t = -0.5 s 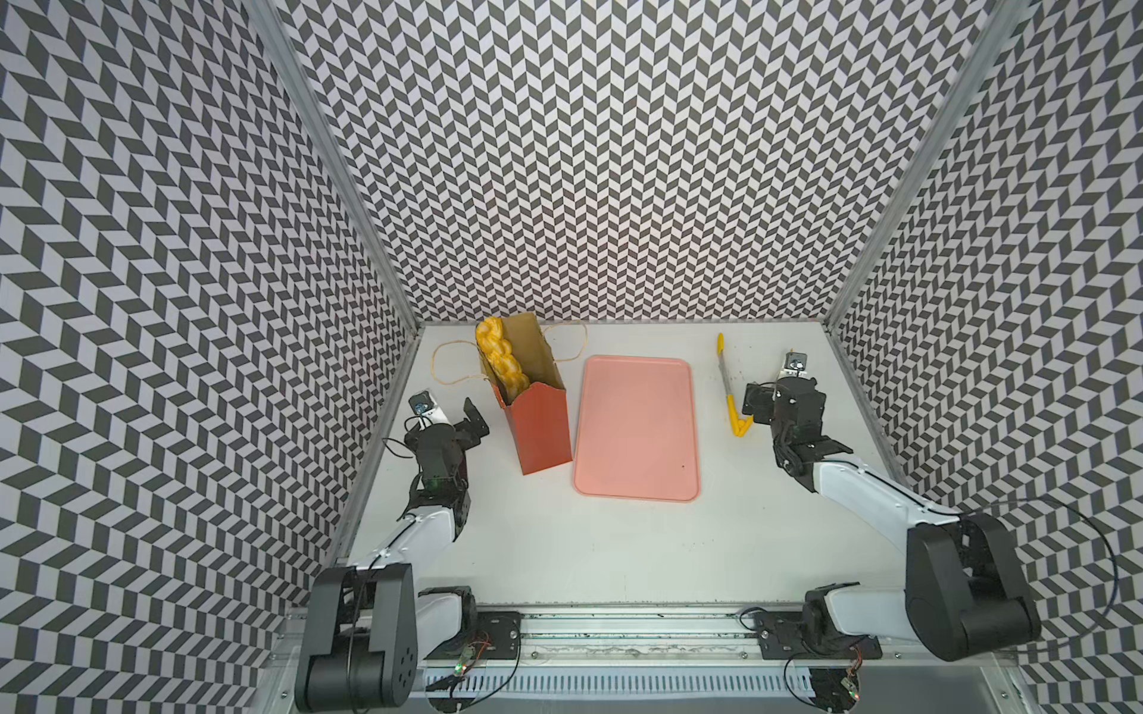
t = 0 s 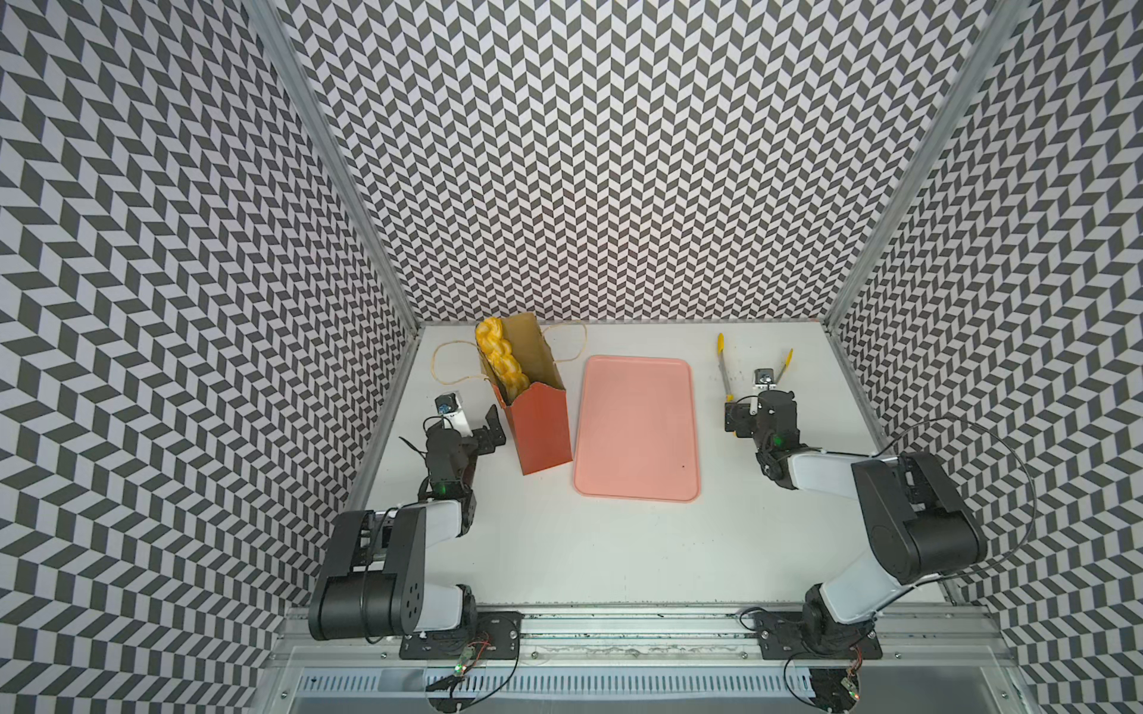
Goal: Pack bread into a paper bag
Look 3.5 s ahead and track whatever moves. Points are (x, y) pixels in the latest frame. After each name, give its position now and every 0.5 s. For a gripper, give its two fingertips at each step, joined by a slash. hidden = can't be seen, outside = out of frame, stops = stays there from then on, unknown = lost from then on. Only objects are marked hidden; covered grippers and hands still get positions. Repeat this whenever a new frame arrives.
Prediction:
robot's right gripper: (731, 402)/(775, 402) (737, 401)/(782, 400) (750, 412)/(795, 413) (758, 408)/(804, 413) stops

